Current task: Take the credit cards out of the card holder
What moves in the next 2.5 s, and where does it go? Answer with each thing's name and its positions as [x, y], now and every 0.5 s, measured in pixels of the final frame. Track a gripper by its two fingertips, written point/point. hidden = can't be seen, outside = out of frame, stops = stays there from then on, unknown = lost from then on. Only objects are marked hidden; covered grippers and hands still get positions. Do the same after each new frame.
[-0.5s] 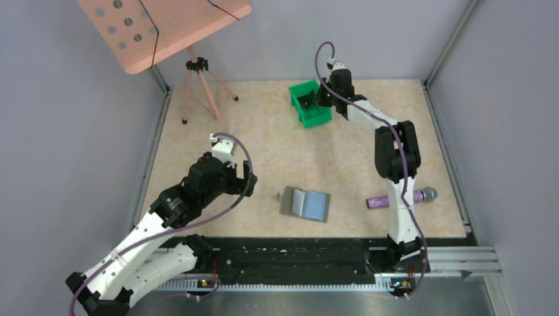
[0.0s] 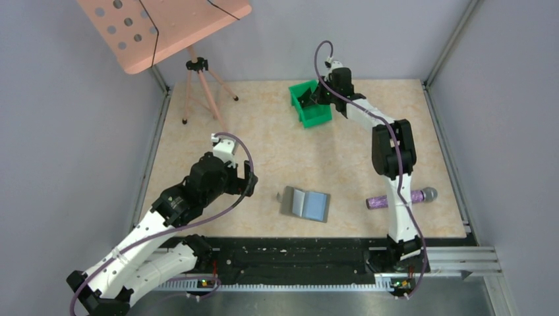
robot's left gripper: [231, 172]/[256, 178] [232, 172]/[257, 178] [233, 172]/[258, 178] [236, 171]/[261, 176] [240, 165]/[264, 169] [237, 166]/[259, 170]
robot's right gripper: [311, 98]/[311, 98] [311, 93]/[312, 93] [312, 86]/[317, 87] [316, 97]/[333, 99] [322, 150]/[347, 149] [343, 165]/[366, 165]

